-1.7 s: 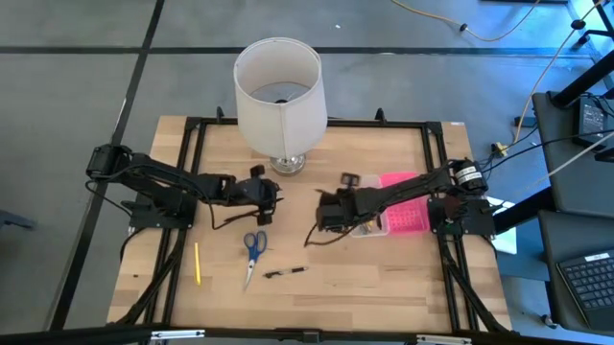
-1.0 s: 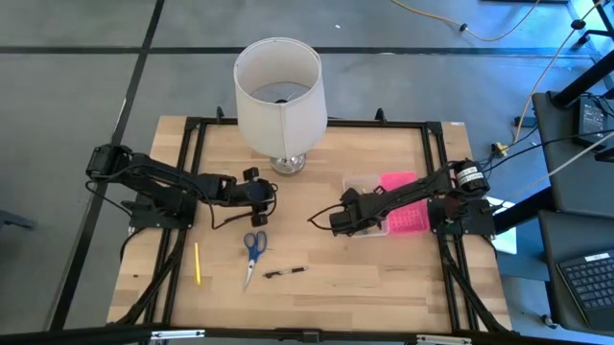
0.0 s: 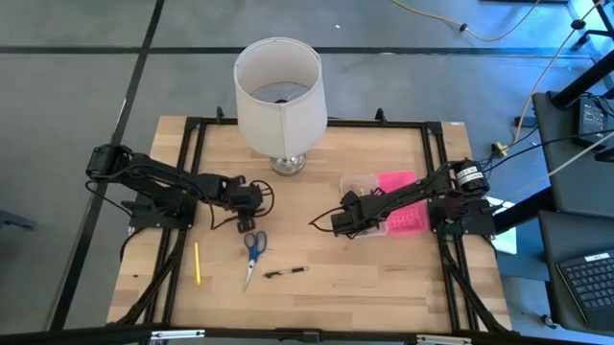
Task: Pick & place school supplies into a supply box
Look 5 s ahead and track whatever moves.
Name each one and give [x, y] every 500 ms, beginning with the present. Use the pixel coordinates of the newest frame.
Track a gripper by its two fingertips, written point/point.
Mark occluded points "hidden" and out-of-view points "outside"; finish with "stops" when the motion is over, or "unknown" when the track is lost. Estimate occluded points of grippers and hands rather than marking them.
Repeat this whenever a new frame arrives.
black pen: hidden hidden hidden hidden hidden [304, 213] [306, 210] [307, 207] [306, 207] [305, 207] [316, 207]
robot's left gripper: [253, 205]/[255, 212] [251, 206]/[253, 213] [247, 211]/[249, 218] [249, 215]/[249, 216] [257, 215]/[257, 216] [289, 216]/[288, 218] [302, 209]/[301, 211] [304, 206]/[304, 208] [304, 206]/[304, 208] [303, 206]/[303, 209] [298, 206]/[296, 213]
robot's right gripper: [360, 214]/[366, 209] [359, 217]/[367, 209] [356, 209]/[364, 200] [351, 218]/[357, 207] [344, 217]/[348, 206] [332, 216]/[333, 204] [323, 214]/[324, 201] [306, 217]/[307, 202] [300, 214]/[300, 206] [300, 211]/[300, 209] [310, 209]/[311, 206]

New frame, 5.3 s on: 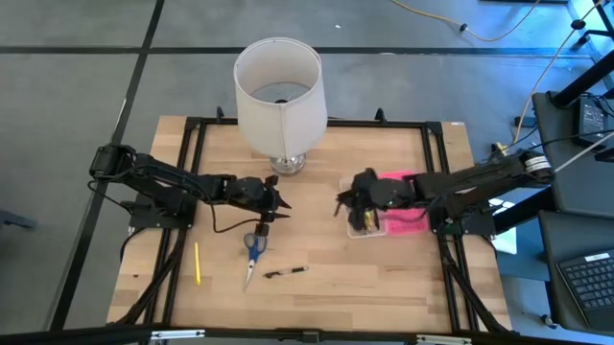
black pen: [339, 206] [353, 204] [357, 210] stops
robot's left gripper: [291, 209]/[290, 216] [290, 210]/[290, 217] [287, 213]/[286, 219] [284, 228]/[283, 235] [281, 243]/[279, 250] [279, 253]/[276, 262] [283, 259]/[280, 269] [280, 264]/[277, 274] [281, 268]/[278, 278] [281, 263]/[280, 269] [283, 263]/[282, 265]
robot's right gripper: [336, 200]/[336, 198] [361, 203]/[362, 202] [360, 202]/[362, 201] [359, 201]/[362, 200] [359, 201]/[361, 199] [358, 199]/[361, 197] [358, 199]/[361, 197] [356, 200]/[363, 196] stops

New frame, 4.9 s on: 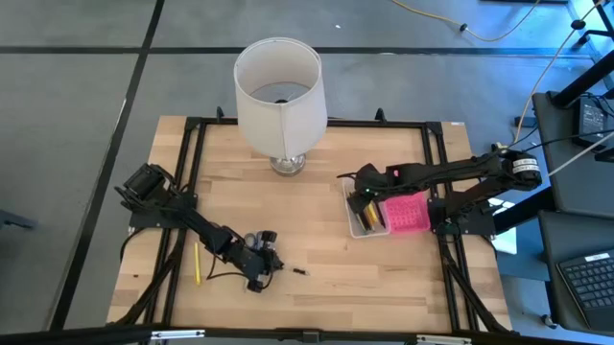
black and white pen: [287, 267] [296, 262] [311, 254] [326, 245] [330, 237] [329, 235] [330, 235] hidden hidden hidden hidden
robot's left gripper: [282, 264]/[282, 265] [289, 259]/[289, 261] [310, 255]/[309, 257] [320, 238]/[319, 240] [321, 232]/[321, 234] [321, 229]/[320, 231] [320, 229]/[318, 237] [308, 234]/[306, 244] [292, 232]/[291, 241] stops
robot's right gripper: [355, 198]/[363, 193] [338, 210]/[342, 204] [332, 232]/[334, 224] [332, 246]/[334, 239] [333, 247]/[335, 241] [334, 244]/[335, 243] [336, 243]/[337, 241] [340, 231]/[341, 229] [369, 211]/[371, 209] stops

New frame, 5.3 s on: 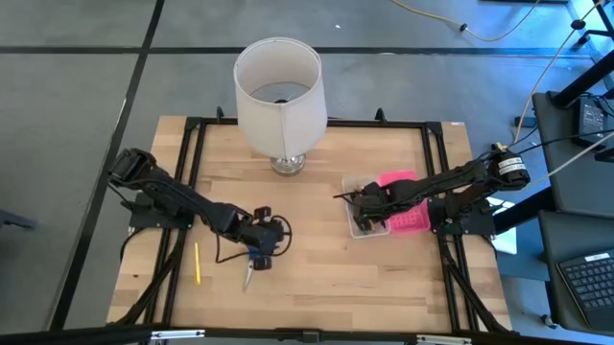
yellow marker: [198, 264] [198, 264] [198, 264] [198, 264] [198, 264] [198, 264] [198, 264] hidden hidden [246, 251] [279, 233]
robot's left gripper: [278, 238]/[278, 246] [249, 235]/[251, 241] [211, 242]/[214, 245] [210, 243]/[213, 247] [212, 245]/[218, 253] [194, 251]/[203, 255] [193, 258]/[202, 261] [198, 258]/[201, 259] [208, 258]/[210, 259] [249, 246]/[249, 247] [281, 231]/[281, 233]
robot's right gripper: [372, 215]/[374, 213] [370, 217]/[375, 214] [369, 216]/[375, 213] [369, 216]/[375, 213] [368, 216]/[374, 213] [368, 216]/[374, 213] [368, 216]/[373, 213] [368, 216]/[373, 213] [367, 215]/[373, 212] [333, 219]/[336, 214] [314, 239]/[313, 231]

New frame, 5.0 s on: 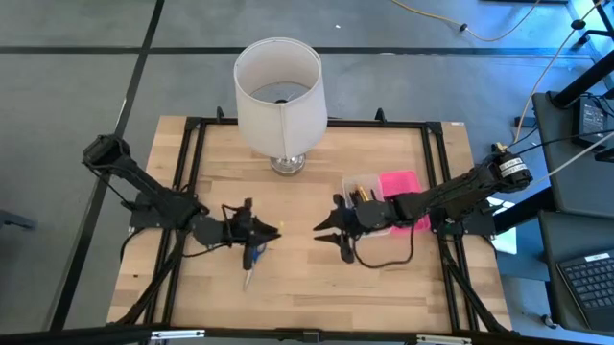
yellow marker: [279, 233] [297, 231] [301, 226] [301, 227] [300, 227] [300, 228] [300, 228] [301, 228] [301, 227] [302, 226] [308, 222]
robot's left gripper: [281, 231]/[281, 233] [300, 228]/[300, 231] [303, 224]/[303, 227] [302, 224]/[301, 226] [301, 223]/[301, 226] [301, 223]/[301, 226] [301, 226]/[300, 229] [302, 222]/[301, 225] [302, 223]/[302, 225] [303, 224]/[302, 227] [301, 224]/[299, 235]
robot's right gripper: [314, 239]/[313, 231] [314, 245]/[312, 234] [311, 241]/[310, 225] [309, 237]/[308, 221] [305, 239]/[304, 223] [304, 238]/[304, 225] [304, 238]/[303, 229] [302, 237]/[302, 228] [301, 235]/[301, 226] [302, 235]/[301, 230] [306, 235]/[306, 230]

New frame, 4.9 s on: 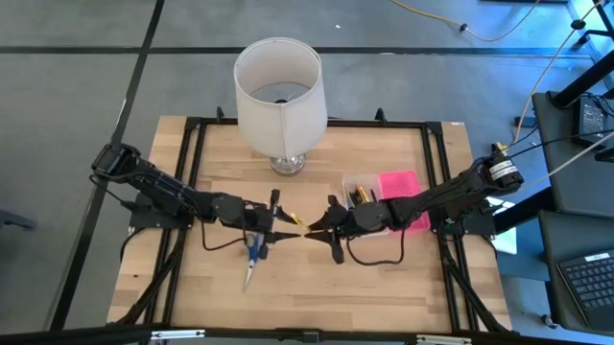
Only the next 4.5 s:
yellow marker: [302, 225] [333, 208] [356, 200] [364, 203] stops
blue-handled scissors: [252, 257] [252, 257] [252, 257] [252, 257] [252, 257] [252, 257] [252, 257] [239, 258] [233, 255] [232, 255]
robot's left gripper: [303, 224]/[301, 233] [289, 229]/[288, 238] [288, 229]/[287, 238] [269, 237]/[270, 244] [258, 243]/[261, 250] [253, 236]/[257, 242] [252, 238]/[256, 243] [241, 246]/[243, 249] [243, 245]/[242, 246] [246, 244]/[246, 249]
robot's right gripper: [304, 236]/[304, 231] [333, 224]/[335, 221] [363, 218]/[366, 216] [371, 217]/[375, 216] [369, 220]/[375, 217] stops

